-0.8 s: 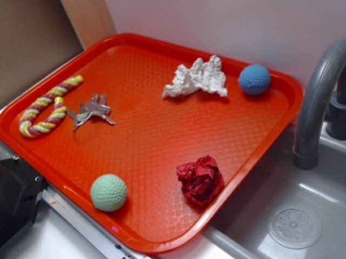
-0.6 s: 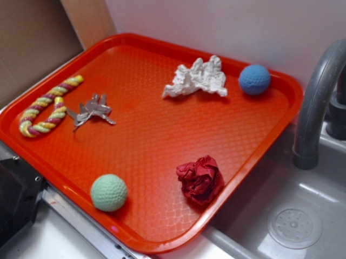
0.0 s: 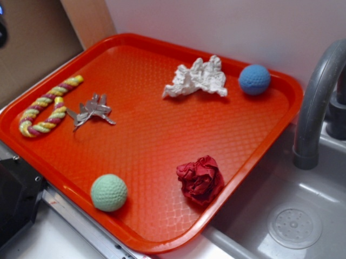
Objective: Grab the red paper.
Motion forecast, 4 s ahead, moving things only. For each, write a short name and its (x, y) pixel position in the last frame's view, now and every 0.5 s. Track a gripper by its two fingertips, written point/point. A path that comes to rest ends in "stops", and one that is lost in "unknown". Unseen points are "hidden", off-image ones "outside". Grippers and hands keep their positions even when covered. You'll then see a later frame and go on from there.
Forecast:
crumpled red paper: (200, 180) (200, 180) (200, 180) (200, 180) (199, 183) (193, 168) (187, 153) (182, 138) (139, 80)
black robot gripper: outside outside (139, 141)/(174, 106) (167, 170)/(204, 136) (183, 195)/(218, 164) (180, 182)/(210, 152) (178, 170)/(201, 140) (175, 158)/(192, 128) (138, 103)/(145, 71)

